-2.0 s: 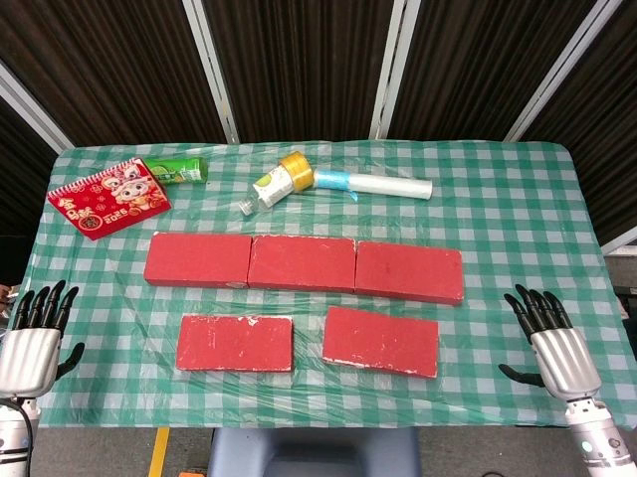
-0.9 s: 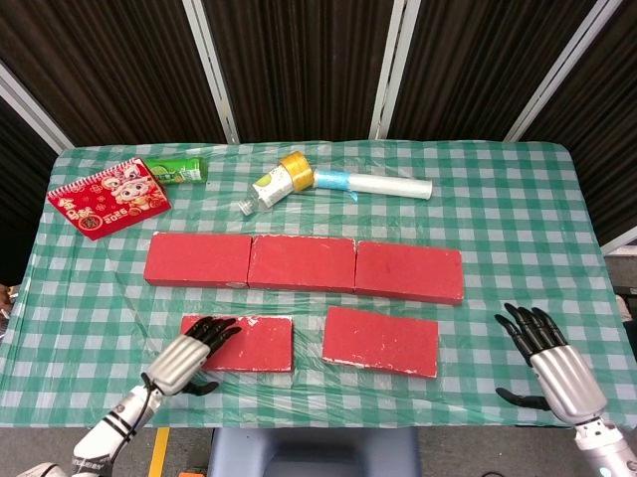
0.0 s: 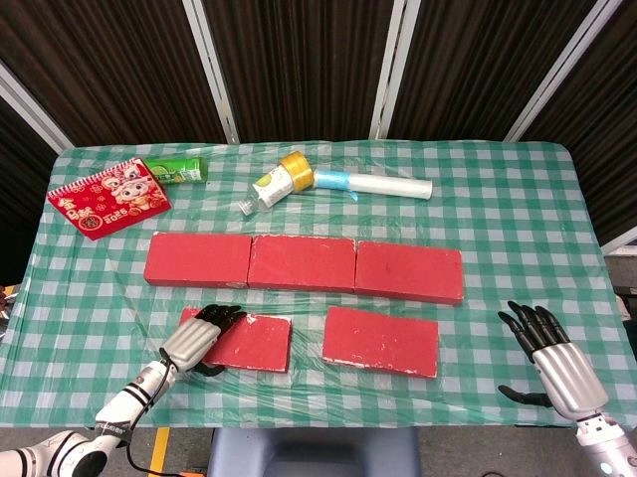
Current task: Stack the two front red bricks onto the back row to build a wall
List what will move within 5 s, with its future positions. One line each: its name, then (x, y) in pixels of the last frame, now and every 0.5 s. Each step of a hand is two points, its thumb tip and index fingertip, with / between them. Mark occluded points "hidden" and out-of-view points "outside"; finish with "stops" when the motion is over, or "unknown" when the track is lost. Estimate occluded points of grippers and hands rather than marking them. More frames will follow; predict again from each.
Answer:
red brick: (234, 340) (232, 336) (229, 287) (232, 251) (248, 253) stops
left robot hand: (223, 369)/(246, 314) (221, 364)/(244, 307) (219, 316)/(237, 257) (225, 279)/(239, 221) (240, 279)/(258, 224) stops
right robot hand: (499, 388)/(499, 313) (497, 387)/(497, 312) (500, 381)/(501, 308) (502, 374)/(505, 301) (502, 370)/(505, 297) stops

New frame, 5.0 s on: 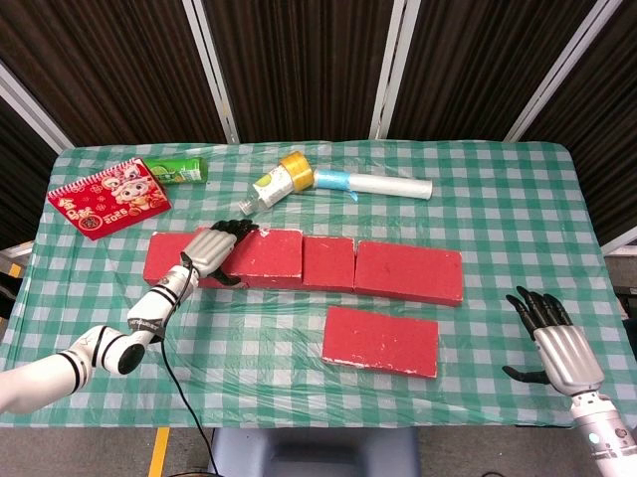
red brick: (380, 342) (380, 342) (380, 342) (380, 342) (380, 342) (381, 342) (386, 311) (388, 246) (375, 248) (367, 254) (364, 256)
left robot hand: (240, 280)/(258, 227) (239, 280)/(259, 225) (159, 324)/(171, 266) (124, 352)/(131, 294) (119, 357)/(124, 298) (120, 357)/(125, 298) (119, 358)/(125, 299) (113, 350)/(119, 293) (108, 346)/(113, 289) stops
right robot hand: (503, 368)/(507, 296) (503, 368)/(506, 295) (455, 385)/(446, 313) (416, 379)/(406, 311) (390, 379)/(379, 313) (389, 373)/(382, 311) (397, 346)/(389, 280) (399, 278)/(387, 215) (388, 275)/(371, 218) (380, 281)/(363, 224) (376, 282)/(361, 226)

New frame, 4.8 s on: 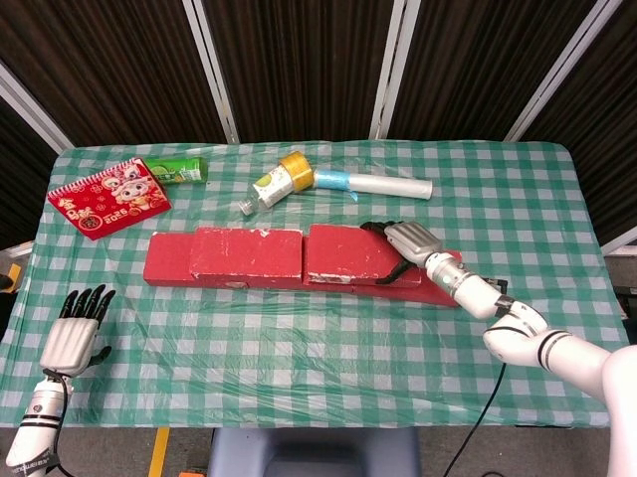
right robot hand: (376, 281)/(360, 226) (376, 282)/(361, 227) (375, 284)/(361, 229) (373, 284)/(359, 230) (370, 284)/(357, 226) (369, 286)/(355, 228) (370, 285)/(356, 225) (411, 286)/(401, 228) (436, 294)/(429, 244) (423, 301)/(416, 257) (419, 304)/(411, 258)

